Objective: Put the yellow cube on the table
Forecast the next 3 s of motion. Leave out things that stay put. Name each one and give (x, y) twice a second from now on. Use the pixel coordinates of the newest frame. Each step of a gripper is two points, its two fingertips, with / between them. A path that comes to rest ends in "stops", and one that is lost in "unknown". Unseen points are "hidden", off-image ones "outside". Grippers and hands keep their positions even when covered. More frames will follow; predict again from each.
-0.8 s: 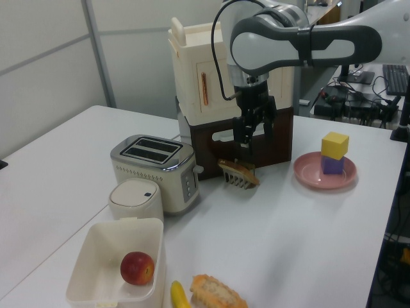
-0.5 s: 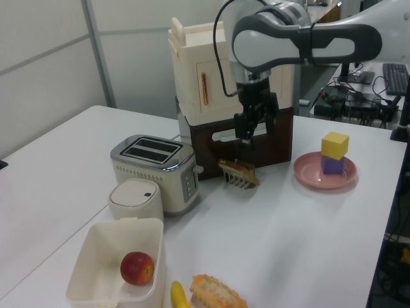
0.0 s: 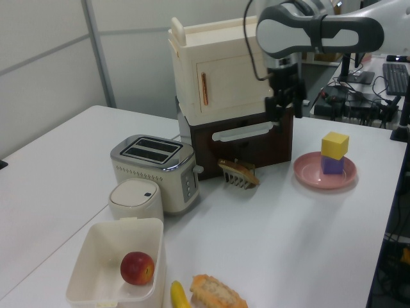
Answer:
yellow cube: (335, 146) (335, 146) (335, 146) (332, 144) (303, 153) (258, 197) (239, 233)
gripper: (298, 118)/(280, 132) (325, 118)/(308, 132) (345, 128)/(330, 142) (347, 140)/(334, 154) (316, 145)/(307, 153) (260, 200)/(250, 212) (247, 226)/(233, 246)

